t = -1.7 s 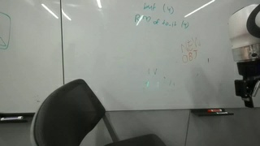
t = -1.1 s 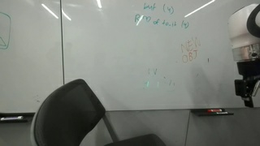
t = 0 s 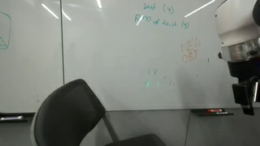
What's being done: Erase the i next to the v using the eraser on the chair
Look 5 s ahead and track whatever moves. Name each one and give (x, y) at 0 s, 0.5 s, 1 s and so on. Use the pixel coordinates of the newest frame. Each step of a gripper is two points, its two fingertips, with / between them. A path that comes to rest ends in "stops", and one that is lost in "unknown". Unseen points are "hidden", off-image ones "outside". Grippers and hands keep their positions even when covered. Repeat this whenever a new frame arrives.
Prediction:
gripper: (258, 101)/(249, 113) (237, 97)/(236, 116) (201, 102)/(196, 121) (174, 105)/(165, 125) (157, 114)/(145, 135) (149, 117)/(136, 135) (151, 123)/(138, 140) (149, 125)/(133, 137) (150, 124)/(133, 129) (138, 122)/(120, 126) (136, 111)/(122, 117)

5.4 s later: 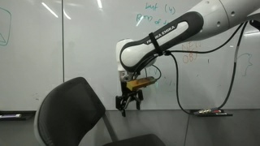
gripper: (138, 109)/(125, 116) (138, 109)/(125, 116) (137, 110)/(123, 116) (142, 116)/(129, 122) (147, 129)/(135, 136) (149, 141)/outside outside outside outside outside (149, 144)/outside

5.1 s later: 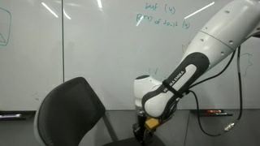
black whiteboard eraser: (147, 140) (152, 121) (153, 105) (151, 99) (150, 90) (147, 84) (142, 83) (139, 81) (140, 80) (141, 81) (145, 82)
gripper: (150, 140)/(143, 144) (155, 123)/(148, 126) (156, 107)/(148, 109) (152, 102)/(144, 101) (149, 93)/(142, 91) (150, 85)/(143, 83) (142, 86)/(135, 84) (141, 83)/(134, 81) (142, 81)/(135, 81) (143, 83)/(136, 83) (148, 85)/(141, 85)

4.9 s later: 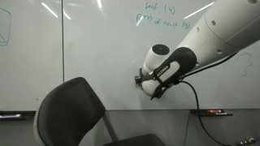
black whiteboard eraser: (144, 82) (148, 83) (150, 85) (153, 85) (157, 86) (161, 90) (166, 94) (173, 100) (177, 102) (175, 100) (170, 92)
gripper: (147, 84)/(139, 85) (151, 86)/(143, 87) (154, 88)/(146, 89) (157, 87)/(150, 88) (160, 87)/(153, 87) (164, 91)/(157, 92) (169, 95)/(162, 96) (177, 101)/(170, 102) (181, 104)/(174, 106) (180, 101)/(173, 103) (175, 93)/(168, 95)

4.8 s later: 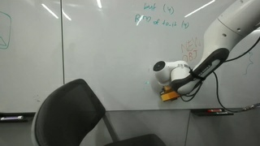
black whiteboard eraser: (172, 96) (166, 86) (159, 77) (156, 77) (157, 80) (158, 80) (158, 78) (154, 78) (152, 79) (154, 80) (155, 82)
gripper: (177, 96)/(170, 98) (172, 87)/(165, 89) (165, 77)/(158, 79) (159, 76)/(152, 78) (159, 81)/(152, 84) (163, 81)/(157, 84) (162, 78)/(155, 82) (157, 79)/(150, 83) (154, 79)/(148, 83) (157, 80)/(151, 84) (160, 83)/(154, 87)

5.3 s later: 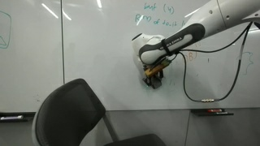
black whiteboard eraser: (156, 83) (161, 86) (167, 90) (172, 95) (185, 124) hidden hidden hidden hidden hidden hidden
gripper: (161, 84)/(154, 88) (161, 86)/(154, 89) (163, 88)/(156, 91) (177, 95)/(170, 99) (189, 121)/(183, 127) (186, 144)/outside outside outside outside outside outside

